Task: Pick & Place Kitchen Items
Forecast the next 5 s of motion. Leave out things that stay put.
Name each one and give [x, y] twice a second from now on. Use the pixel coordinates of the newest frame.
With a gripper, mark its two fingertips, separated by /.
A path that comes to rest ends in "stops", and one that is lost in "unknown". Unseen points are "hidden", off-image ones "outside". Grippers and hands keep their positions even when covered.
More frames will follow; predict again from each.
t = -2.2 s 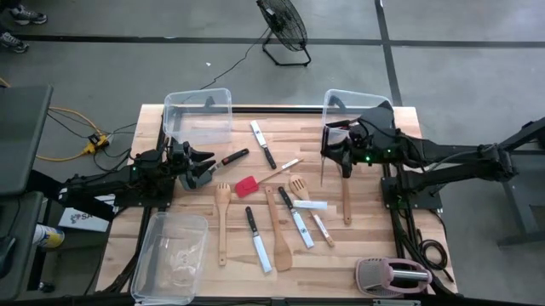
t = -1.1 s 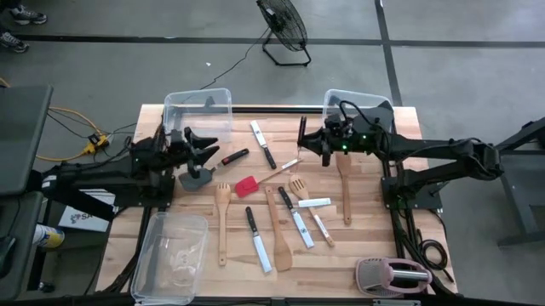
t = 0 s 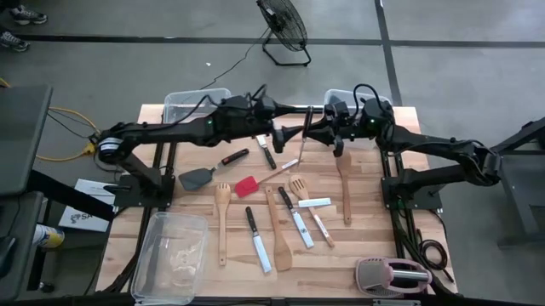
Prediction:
black-handled knife with bare blade: [305, 137] [304, 137] [301, 139] [299, 140] [296, 142] [286, 131] [256, 112] [226, 101] [206, 98] [205, 104] [204, 109]
robot's left gripper: [297, 108]/[305, 126] [302, 106]/[310, 123] [302, 109]/[311, 125] [304, 115]/[309, 125] [306, 119]/[307, 123] [303, 117]/[305, 121] [259, 84]/[263, 86] [206, 71]/[211, 70] [185, 70]/[189, 68] [180, 85]/[183, 82] [182, 98]/[184, 94]
robot's right gripper: [303, 132]/[303, 129] [302, 133]/[302, 130] [295, 139]/[294, 136] [295, 138]/[295, 135] [295, 138]/[295, 135] [297, 139]/[295, 131] [302, 135]/[301, 128] stops

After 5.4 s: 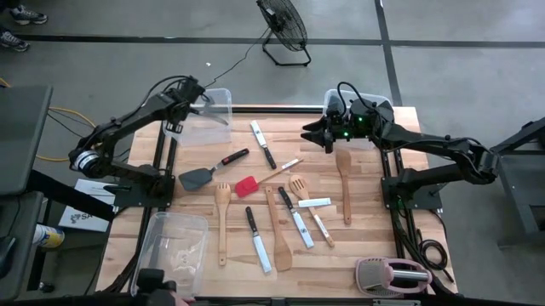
black-handled knife with bare blade: [203, 114] [201, 111] [200, 108] [200, 107] [201, 107] [200, 109] [198, 116] [202, 126] stops
robot's left gripper: [180, 107]/[181, 102] [180, 107]/[181, 102] [181, 107]/[183, 102] [180, 102]/[182, 97] [188, 102]/[190, 97] [191, 104]/[195, 94] [180, 100]/[186, 91] [180, 96]/[187, 87] [207, 84]/[214, 82] [225, 99]/[233, 100] [244, 112]/[251, 114]

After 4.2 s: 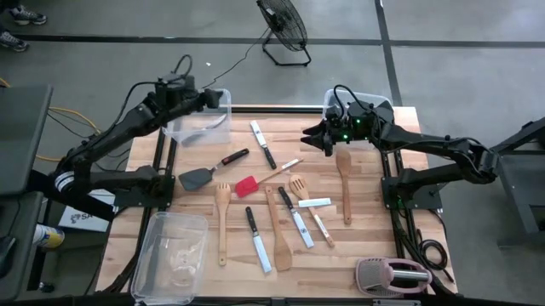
black-handled knife in white sheath: [263, 144] [263, 144] [263, 144] [263, 144] [263, 144] [263, 144] [263, 144] [263, 144] [263, 144] [264, 141] [266, 131]
robot's left gripper: [215, 92]/[223, 92] [231, 105]/[238, 106] [250, 118]/[257, 121] [267, 117]/[272, 125] [279, 133]/[277, 144] [273, 150]/[267, 159] [275, 153]/[267, 161] [273, 155]/[267, 161] [270, 157]/[267, 160] [267, 152]/[265, 156] [282, 142]/[279, 145]
robot's right gripper: [301, 139]/[302, 132] [301, 138]/[302, 132] [308, 140]/[309, 135] [326, 132]/[327, 126] [330, 134]/[331, 128] stops

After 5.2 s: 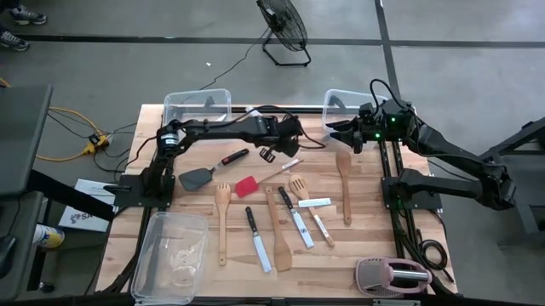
black-handled knife in white sheath: [267, 126] [279, 116] hidden hidden hidden [196, 99] [197, 99] [198, 107] [196, 109] stops
robot's left gripper: [287, 135]/[285, 139] [283, 115]/[283, 120] [273, 107]/[274, 112] [254, 98]/[256, 103] [233, 83]/[236, 87] [214, 81]/[218, 85] [213, 81]/[217, 84] [215, 92]/[218, 95] [213, 95]/[216, 98] stops

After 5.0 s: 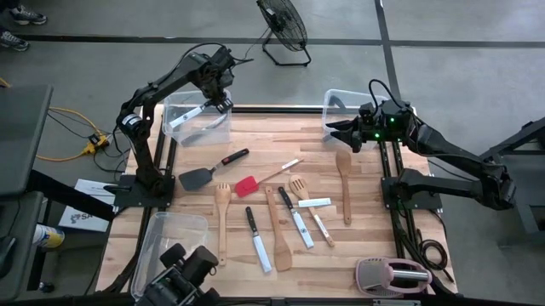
black-handled knife in white sheath: [195, 111] [193, 116] [193, 120] [195, 123] [203, 130] stops
robot's left gripper: [215, 98]/[218, 101] [213, 104]/[216, 107] [213, 109]/[215, 112] [213, 111]/[216, 115] [211, 110]/[216, 116] [209, 101]/[214, 109] [216, 98]/[223, 106] [226, 115]/[232, 124] [227, 124]/[234, 134] [238, 127]/[245, 136] [239, 155]/[245, 164]
robot's right gripper: [331, 133]/[334, 128] [330, 134]/[334, 128] [330, 134]/[334, 128] [330, 134]/[334, 128] [330, 134]/[334, 129] [330, 134]/[333, 129] [330, 134]/[334, 129] [330, 138]/[333, 132] [332, 139]/[334, 133] [341, 137]/[342, 130] [342, 138]/[343, 131]

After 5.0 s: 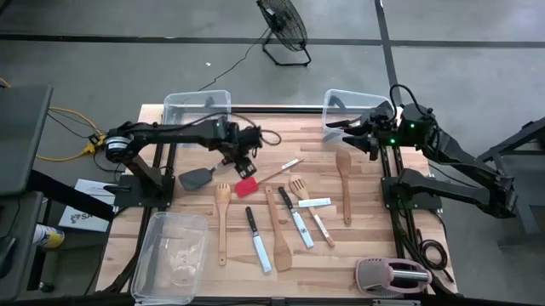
grey spatula with black handle: [212, 170] [212, 170] [212, 170] [214, 171] [221, 170] [232, 165] [273, 142] [294, 125] stops
robot's left gripper: [239, 155]/[245, 164] [220, 163]/[228, 170] [215, 165]/[222, 171] [217, 167]/[222, 173] [220, 169]/[222, 171] [238, 162]/[240, 164] [278, 138]/[279, 140] [298, 123]/[299, 126] [298, 122]/[299, 125] [299, 126]/[300, 129] [300, 129]/[301, 132]
robot's right gripper: [342, 138]/[343, 131] [342, 139]/[343, 132] [342, 138]/[344, 131] [342, 137]/[344, 131] [342, 137]/[344, 131] [342, 138]/[344, 131] [342, 137]/[343, 131] [336, 126]/[336, 117] [321, 122]/[321, 108] [312, 121]/[312, 107] [314, 116]/[314, 110]

